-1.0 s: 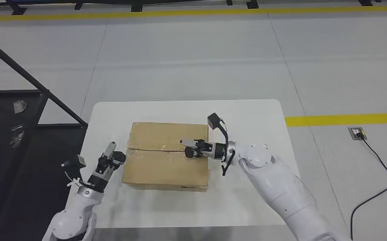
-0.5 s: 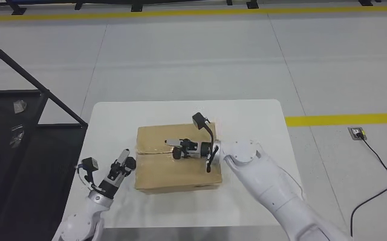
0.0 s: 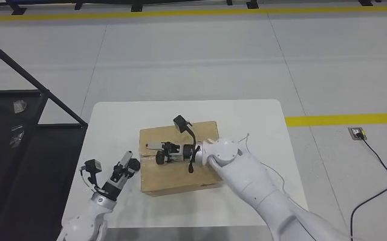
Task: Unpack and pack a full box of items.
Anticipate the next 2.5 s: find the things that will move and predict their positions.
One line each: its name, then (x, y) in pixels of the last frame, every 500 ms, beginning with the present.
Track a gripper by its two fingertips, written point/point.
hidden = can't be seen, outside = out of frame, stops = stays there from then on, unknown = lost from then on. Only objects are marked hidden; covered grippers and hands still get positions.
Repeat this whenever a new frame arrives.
robot's left gripper: (136, 161)/(129, 152) (128, 159)/(119, 150) (128, 158)/(119, 148) (129, 156)/(120, 146) stops
robot's right gripper: (148, 145)/(158, 157) (138, 151)/(149, 164) (152, 149)/(164, 158) (168, 147)/(176, 156) (184, 143)/(190, 151) (199, 141)/(207, 151)

